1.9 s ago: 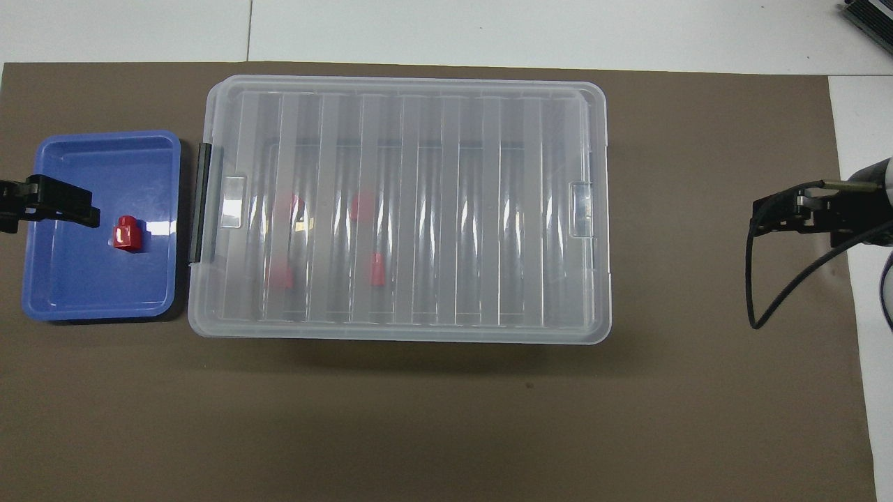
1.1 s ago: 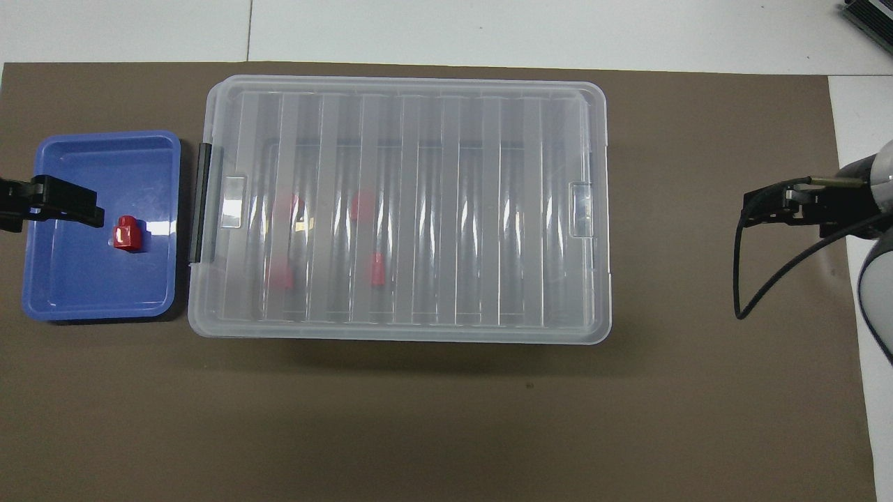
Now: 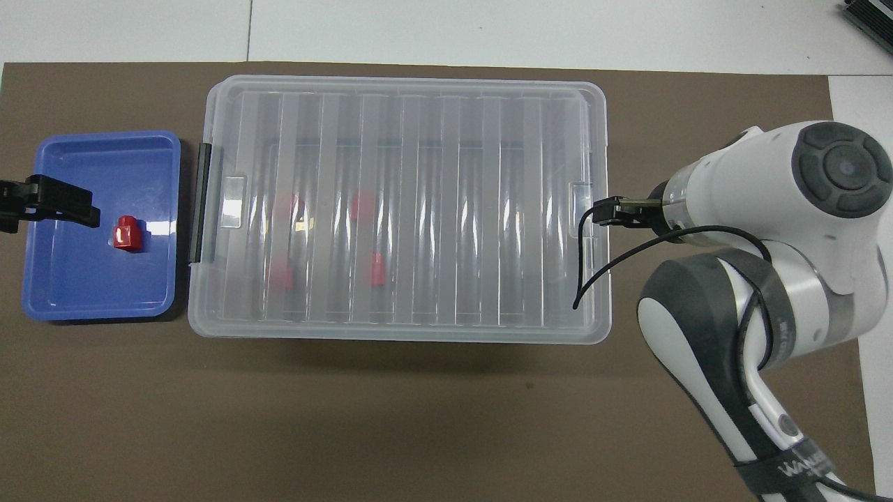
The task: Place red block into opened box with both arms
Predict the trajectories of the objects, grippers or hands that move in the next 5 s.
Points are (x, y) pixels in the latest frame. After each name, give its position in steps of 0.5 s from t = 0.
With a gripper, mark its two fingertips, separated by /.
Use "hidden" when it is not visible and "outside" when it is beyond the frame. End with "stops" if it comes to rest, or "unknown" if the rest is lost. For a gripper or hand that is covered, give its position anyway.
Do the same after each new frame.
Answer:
clear plastic lid: (403, 209) (403, 209) (406, 209) (455, 209) (502, 209) (539, 211) (557, 212) stops
robot's left gripper: (89, 216)/(11, 223) (89, 216)/(11, 223) (89, 217)/(11, 223) (89, 217)/(11, 223) (68, 198)/outside (76, 178)/(14, 185) (129, 198)/(74, 200) (134, 219)/(82, 221) (137, 228)/(91, 230) (129, 228)/(111, 230) (109, 218)/(90, 222)
robot's right gripper: (667, 224)/(606, 219) (644, 236)/(585, 233) (655, 238)/(597, 238) (701, 226)/(644, 234) (745, 221)/(691, 237) (775, 218)/(724, 242) (793, 218)/(744, 245) (794, 226)/(738, 244) (770, 239)/(703, 237) (816, 232)/(740, 222) (837, 227)/(758, 215)

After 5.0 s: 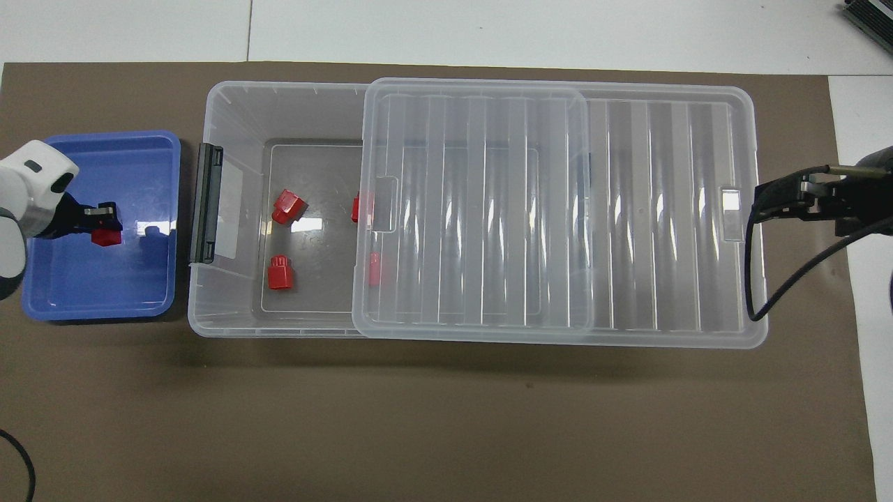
red block: (106, 230) (158, 202) (227, 207) (280, 213) (306, 225) (310, 234) (312, 240) (318, 243) stops
robot's left gripper: (114, 222)/(95, 225) (158, 183)/(137, 195) (251, 191)/(232, 202) (289, 198)/(270, 208) (321, 207)/(304, 216) (313, 220)/(296, 228) (315, 228)/(299, 235) (319, 228)/(303, 236) (326, 232)/(309, 241) (332, 233)/(302, 248) (327, 213)/(295, 230)
robot's right gripper: (837, 226)/(758, 214) (851, 237)/(773, 223) (854, 237)/(775, 223) (853, 237)/(774, 223) (851, 239)/(772, 225) (848, 241)/(770, 227) (847, 241)/(770, 227) (847, 239)/(770, 225) (845, 238)/(768, 224) (836, 234)/(771, 223) (808, 220)/(806, 219)

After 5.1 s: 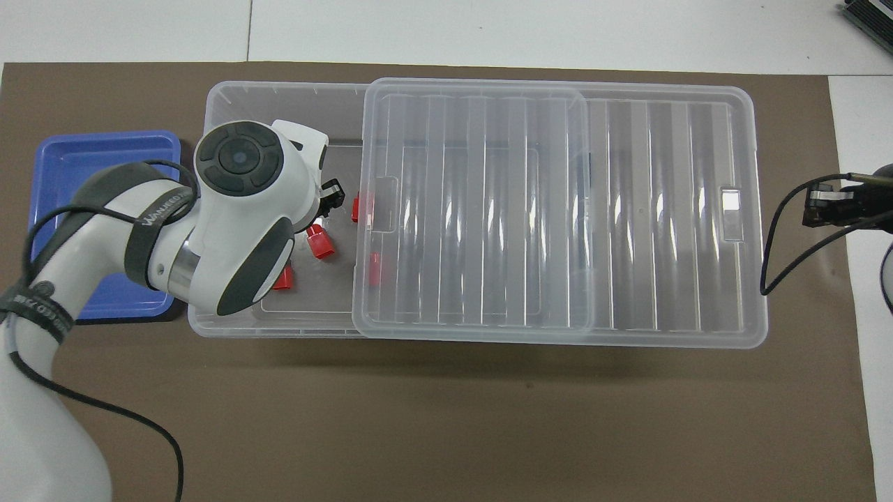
clear plastic lid: (560, 212) (560, 212) (560, 212) (542, 211) (496, 210) (448, 209) (417, 209) (405, 209) stops
robot's left gripper: (319, 208)/(284, 226) (173, 186)/(125, 202) (97, 191)/(16, 206) (75, 193)/outside (76, 204)/outside (64, 210)/outside (87, 217)/(3, 230) (81, 217)/outside (81, 217)/outside (76, 215)/outside (73, 215)/outside
robot's right gripper: (810, 218)/(809, 218) (809, 206)/(808, 206) (779, 201)/(779, 201) (747, 201)/(746, 201) (701, 201)/(700, 201) (656, 206)/(655, 206) (622, 213)/(622, 213) (617, 214)/(617, 214) stops

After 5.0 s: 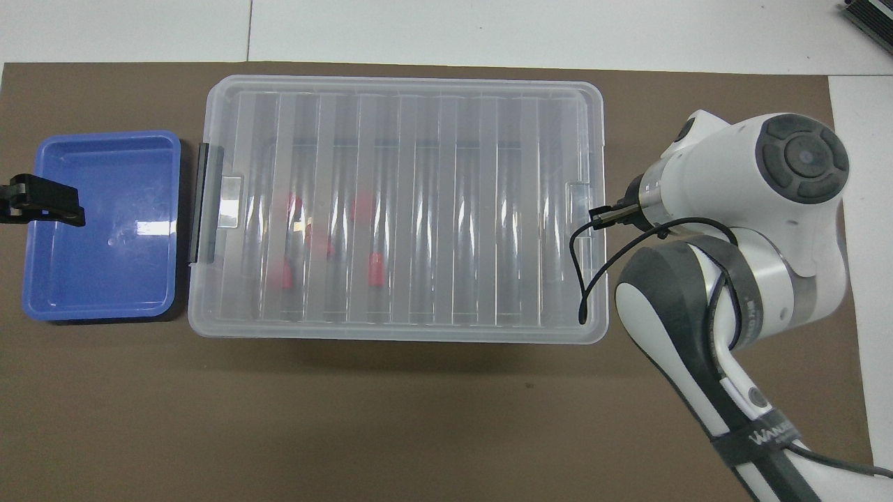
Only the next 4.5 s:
robot's right gripper: (613, 215)/(612, 215) (637, 220)/(637, 220) (739, 223)/(720, 220) (838, 222)/(765, 209) (864, 221)/(783, 207) (845, 231)/(767, 217) (838, 249)/(760, 234) stops

